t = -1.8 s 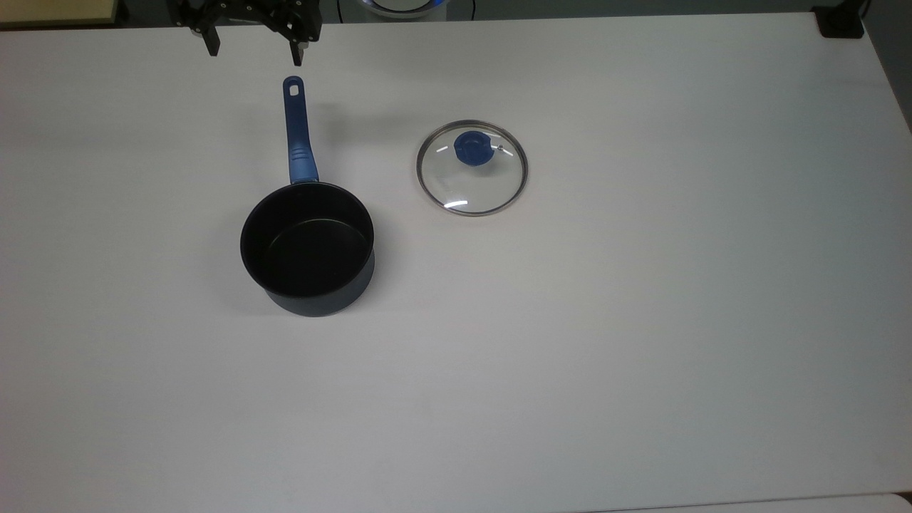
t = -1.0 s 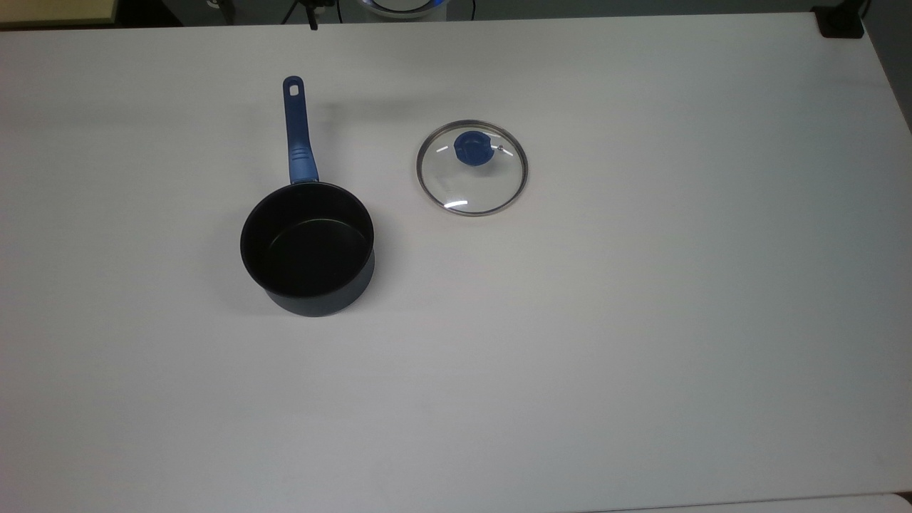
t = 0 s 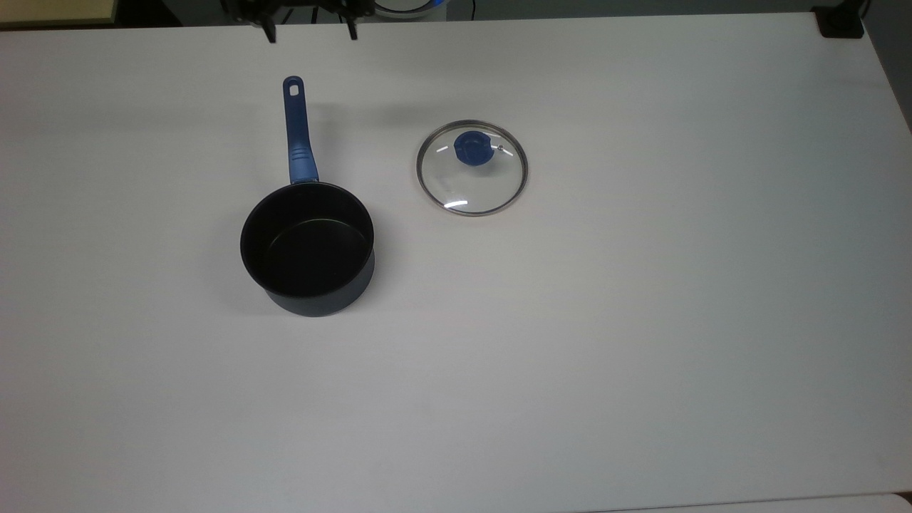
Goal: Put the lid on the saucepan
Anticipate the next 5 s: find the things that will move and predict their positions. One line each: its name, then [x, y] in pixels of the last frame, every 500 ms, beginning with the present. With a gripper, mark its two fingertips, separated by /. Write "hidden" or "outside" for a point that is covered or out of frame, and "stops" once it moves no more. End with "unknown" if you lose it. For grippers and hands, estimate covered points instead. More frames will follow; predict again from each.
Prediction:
black two-finger gripper: [272, 41]/[355, 38] [337, 77]/[414, 70] [394, 97]/[465, 86] [424, 130]/[490, 120] [438, 148]/[501, 139] [447, 161]/[509, 154] [451, 163]/[506, 156] [456, 164]/[502, 159] [457, 164]/[499, 160] [457, 161]/[498, 157] [451, 154]/[494, 150]

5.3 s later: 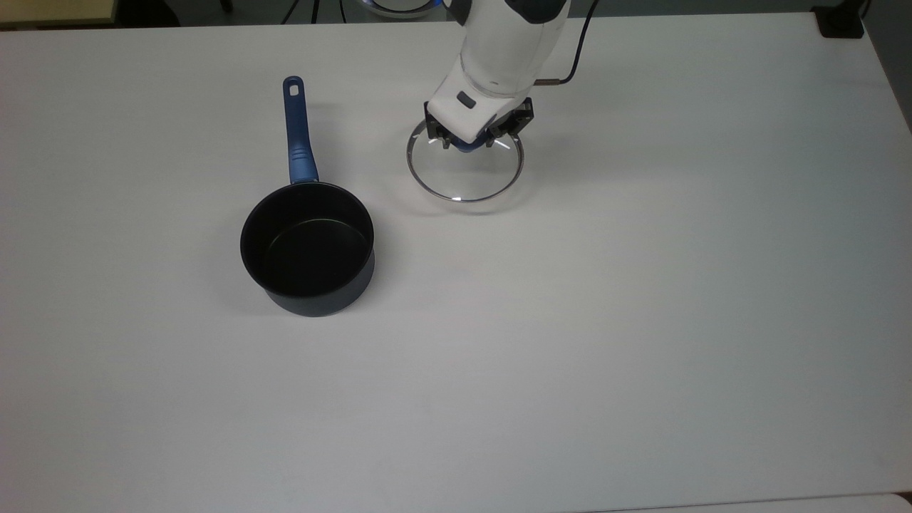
glass lid with blue knob: [465, 155] [451, 151] [448, 149] [437, 147] [417, 153] [392, 160] [361, 172] [335, 190] [314, 205] [303, 214] [301, 226]
black two-finger gripper: [446, 148]/[490, 145] [430, 141]/[476, 141] [427, 139]/[472, 141] [414, 137]/[461, 138] [394, 140]/[442, 143] [366, 144]/[415, 150] [332, 154]/[383, 162] [305, 171]/[356, 182] [284, 184]/[335, 197] [272, 192]/[323, 205] [270, 203]/[321, 217]

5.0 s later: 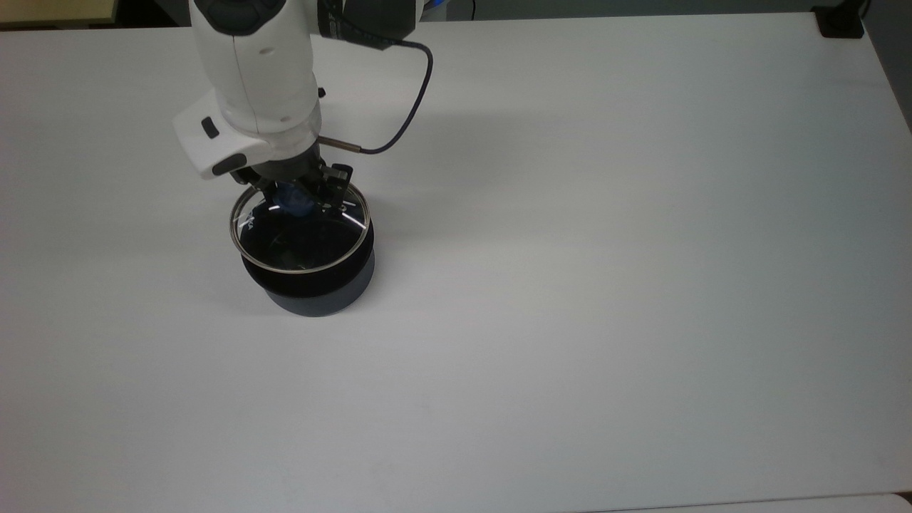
glass lid with blue knob: [301, 224] [305, 243] [305, 245] [305, 244] [305, 237] [306, 231] [315, 231] [319, 229] [321, 233] [322, 239] [321, 242]
black two-finger gripper: [269, 201]/[321, 215] [275, 227]/[323, 239] [275, 229]/[323, 241] [275, 228]/[323, 239] [275, 220]/[324, 231] [278, 214]/[326, 226] [288, 218]/[336, 229] [292, 221]/[340, 232] [292, 223]/[341, 235] [292, 227]/[341, 239] [284, 226]/[345, 241]

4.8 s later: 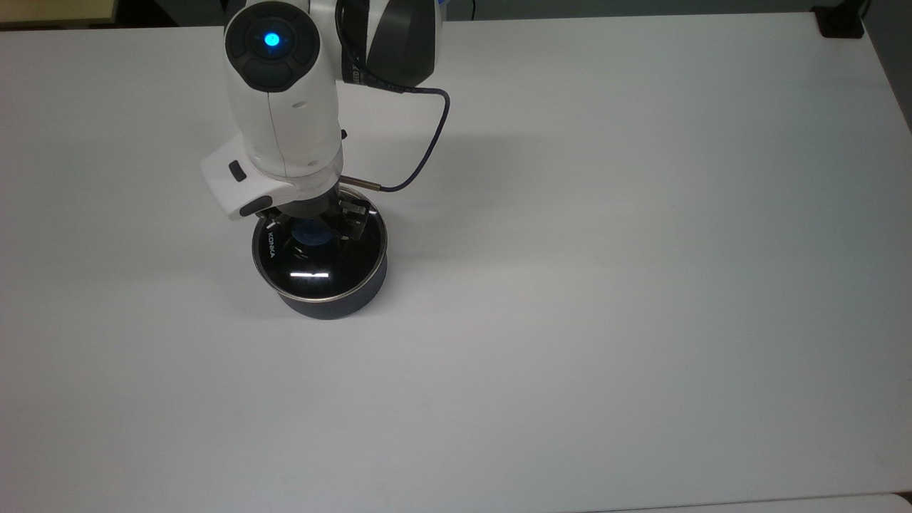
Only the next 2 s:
black two-finger gripper: [286, 227]/[343, 241] [278, 224]/[348, 241] [265, 206]/[346, 225] [254, 150]/[339, 169] [252, 101]/[338, 118]

